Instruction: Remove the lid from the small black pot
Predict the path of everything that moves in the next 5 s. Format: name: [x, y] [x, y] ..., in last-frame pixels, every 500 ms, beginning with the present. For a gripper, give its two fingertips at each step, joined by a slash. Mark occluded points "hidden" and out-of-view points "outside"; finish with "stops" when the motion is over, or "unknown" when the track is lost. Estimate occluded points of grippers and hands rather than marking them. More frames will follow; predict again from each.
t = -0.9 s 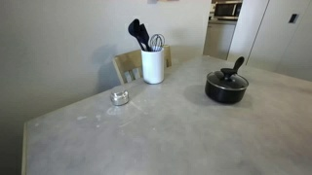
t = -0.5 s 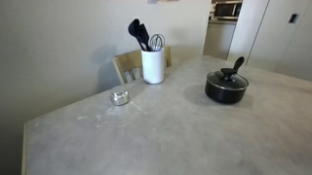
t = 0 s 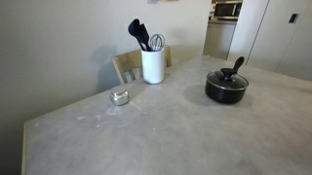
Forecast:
glass lid with black knob: [228, 80] [228, 80] [228, 80] [228, 80] [228, 80] [228, 80] [228, 80] [228, 80] [228, 80] [228, 79] [230, 73]
gripper: outside [310, 42]/outside [276, 48]/[282, 54] [255, 58]/[257, 62] [246, 59]/[252, 65] [233, 62]/[241, 70] [227, 63]/[234, 70] [229, 67]/[236, 74] [229, 70]/[234, 78] [227, 74]/[230, 79] [229, 72]/[230, 76]

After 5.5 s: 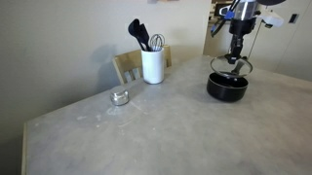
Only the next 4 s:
glass lid with black knob: [232, 66] [223, 68] [205, 81] [202, 95] [182, 103] [162, 127] [163, 137] [169, 139] [169, 139]
gripper: [231, 60]/[232, 64] [223, 61]/[224, 65] [204, 72]/[202, 77] [203, 88]/[198, 93] [185, 95]/[176, 98] [165, 122]/[154, 121] [168, 131]/[157, 128] [186, 120]/[166, 116] [184, 83]/[161, 84]

